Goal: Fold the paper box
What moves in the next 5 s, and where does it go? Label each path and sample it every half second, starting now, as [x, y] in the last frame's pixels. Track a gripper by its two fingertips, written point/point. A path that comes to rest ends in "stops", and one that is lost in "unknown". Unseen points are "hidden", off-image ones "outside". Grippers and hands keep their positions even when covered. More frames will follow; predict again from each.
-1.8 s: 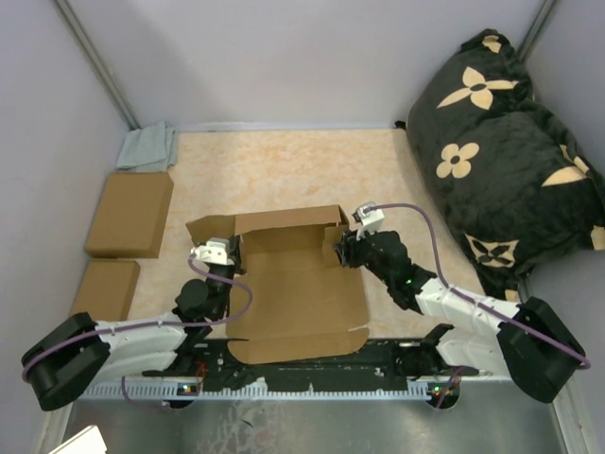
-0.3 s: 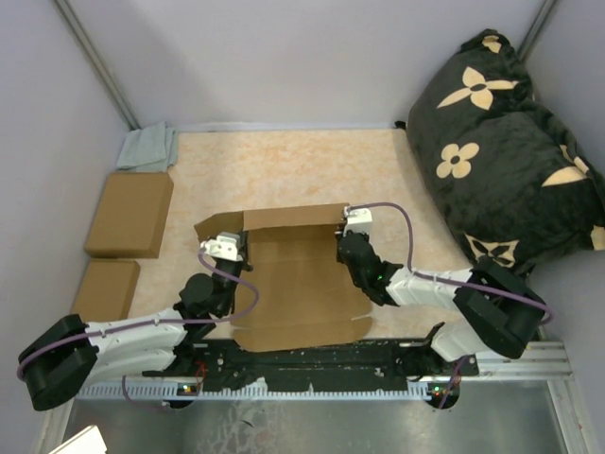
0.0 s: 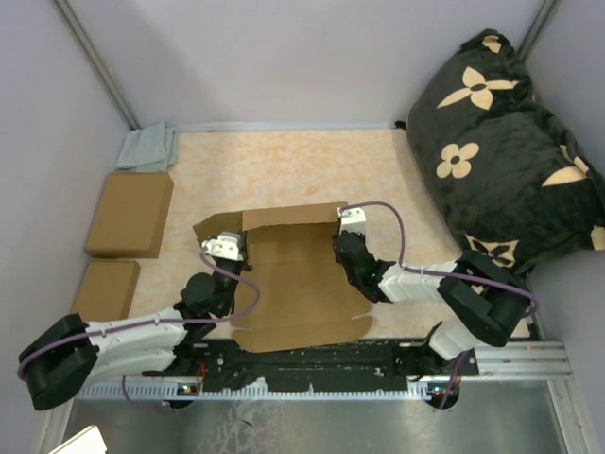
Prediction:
brown cardboard box with lid: [294, 275] [313, 272] [329, 270] [326, 271] [327, 275] [328, 279] [322, 279] [319, 278] [320, 272] [323, 278] [323, 282]
robot's left gripper: [247, 229]/[247, 229] [229, 222]/[251, 225] [197, 210]/[221, 202] [214, 222]/[230, 215] [239, 231]/[248, 230] [268, 235]/[278, 241] [269, 230]/[283, 237] [271, 222]/[282, 226] [275, 213]/[275, 213] [271, 225]/[275, 225] [268, 234]/[277, 235]
robot's right gripper: [341, 237]/[342, 237] [363, 236]/[364, 236] [389, 245]/[389, 245] [382, 243]/[382, 243] [379, 244]/[379, 244] [373, 242]/[374, 242] [369, 243]/[369, 243] [366, 244]/[367, 243] [369, 242]/[370, 242] [369, 240]/[370, 240] [365, 238]/[366, 238]

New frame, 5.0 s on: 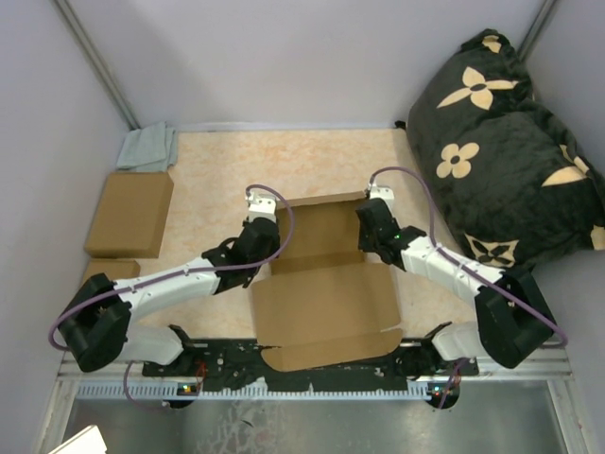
brown cardboard box with lid: [323, 282] [310, 277] [300, 277] [296, 275] [296, 275] [296, 275] [292, 264] [267, 206] [244, 254] stops
robot's left gripper: [267, 235]/[277, 237] [257, 241]/[284, 243] [239, 225]/[269, 226] [233, 227]/[264, 230] [223, 246]/[253, 250] [223, 251]/[252, 254] [223, 250]/[252, 253] [223, 249]/[252, 252] [221, 248]/[250, 250] [215, 244]/[244, 244] [213, 244]/[243, 244]
robot's right gripper: [365, 239]/[366, 239] [356, 238]/[358, 238] [339, 242]/[351, 243] [331, 240]/[346, 236] [304, 188]/[317, 181] [306, 196]/[315, 190] [310, 198]/[314, 196] [349, 204]/[349, 204] [288, 284]/[298, 282] [302, 220]/[321, 214] [298, 219]/[311, 212]

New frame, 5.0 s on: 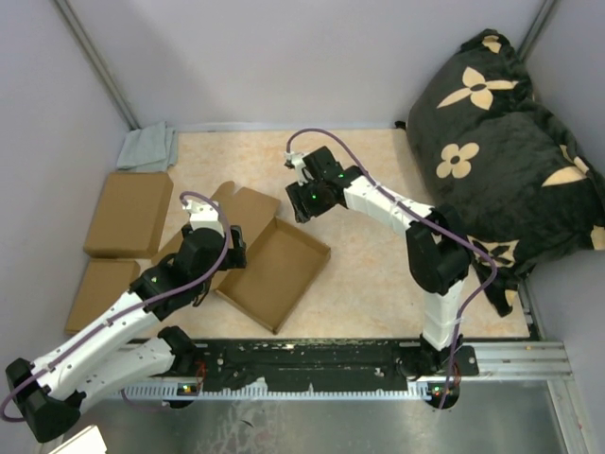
brown cardboard box with lid: [248, 256] [248, 256] [263, 254] [298, 252] [313, 252] [313, 252] [313, 252] [313, 252] [311, 250] [311, 251] [304, 252]
robot's left gripper: [213, 244]/[243, 244] [213, 244]/[242, 243] [215, 244]/[243, 243] [218, 238]/[245, 231] [229, 240]/[254, 232] [244, 221]/[265, 214] [247, 224]/[266, 217] [256, 222]/[268, 218] [268, 213]/[274, 211] [271, 210]/[271, 210] [260, 211]/[260, 211]
robot's right gripper: [297, 220]/[310, 212] [288, 231]/[300, 222] [316, 237]/[316, 237] [359, 270]/[360, 270] [360, 270]/[366, 270] [348, 246]/[379, 248] [363, 228]/[389, 235] [359, 225]/[375, 228] [348, 217]/[362, 218] [350, 223]/[365, 223] [353, 212]/[369, 210]

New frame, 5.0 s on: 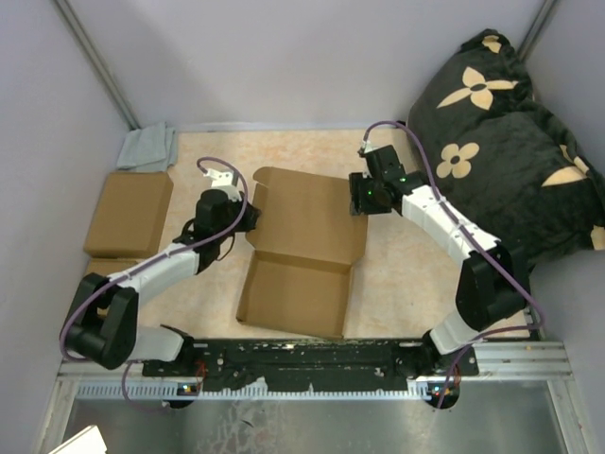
brown cardboard box with lid: [303, 253] [303, 244] [316, 239] [323, 229] [325, 224] [324, 227] [319, 226] [316, 223] [317, 222] [323, 218] [322, 230]
robot's left gripper: [259, 211]/[259, 211] [257, 207]/[257, 207] [248, 200]/[262, 202] [242, 179]/[259, 182] [251, 191]/[269, 197] [262, 191]/[264, 192] [263, 189]/[263, 189] [261, 191]/[261, 191] [268, 188]/[268, 188] [274, 184]/[275, 184] [272, 200]/[274, 201]
robot's right gripper: [352, 211]/[368, 210] [355, 217]/[361, 216] [368, 208]/[369, 208] [381, 196]/[381, 196] [381, 200]/[381, 199] [379, 202]/[379, 202] [374, 190]/[382, 188] [372, 203]/[379, 201] [370, 199]/[373, 199] [376, 193]/[377, 193] [375, 209]/[377, 209]

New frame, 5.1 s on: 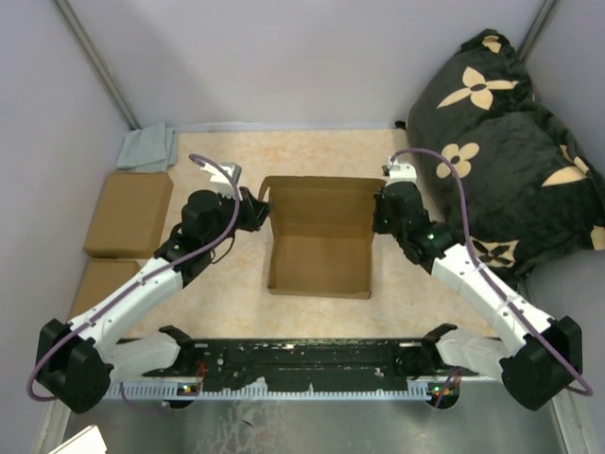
brown cardboard box with lid: [321, 236] [318, 246] [316, 248] [311, 245] [310, 246] [310, 246] [308, 244] [310, 234] [313, 217] [317, 231] [318, 231]
robot's left gripper: [271, 205]/[273, 205] [270, 225]/[274, 226] [256, 241]/[263, 242] [251, 241]/[260, 243] [247, 239]/[259, 240] [249, 225]/[261, 226] [260, 222]/[261, 223] [263, 221]/[263, 221] [264, 204]/[265, 204] [261, 220]/[268, 221] [245, 235]/[255, 236]
robot's right gripper: [374, 213]/[376, 213] [369, 225]/[371, 225] [373, 250]/[376, 250] [363, 247]/[376, 246] [362, 240]/[375, 239] [357, 234]/[368, 233] [359, 231]/[361, 231] [355, 218]/[357, 218] [352, 199]/[356, 199] [351, 227]/[373, 224] [373, 252]/[391, 252]

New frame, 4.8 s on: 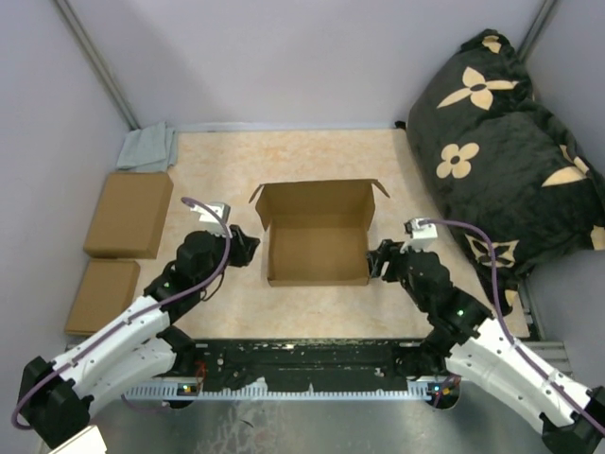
brown cardboard box with lid: [318, 231] [318, 231] [318, 231] [318, 231] [315, 232] [316, 232] [316, 249] [311, 250] [310, 253] stops
robot's left gripper: [250, 238]/[258, 239] [252, 230]/[263, 231] [251, 215]/[262, 216] [256, 206]/[264, 207] [263, 205]/[263, 205] [268, 207]/[268, 207] [261, 225]/[261, 225] [254, 246]/[261, 247] [238, 259]/[246, 259] [219, 243]/[229, 240] [252, 242]/[262, 241]
robot's right gripper: [368, 251]/[389, 250] [371, 250]/[386, 250] [371, 229]/[387, 229] [368, 213]/[380, 213] [371, 210]/[371, 210] [367, 210]/[367, 210] [372, 229]/[372, 229] [360, 264]/[381, 264] [383, 262]/[403, 267] [374, 228]/[396, 233] [348, 242]/[371, 244]

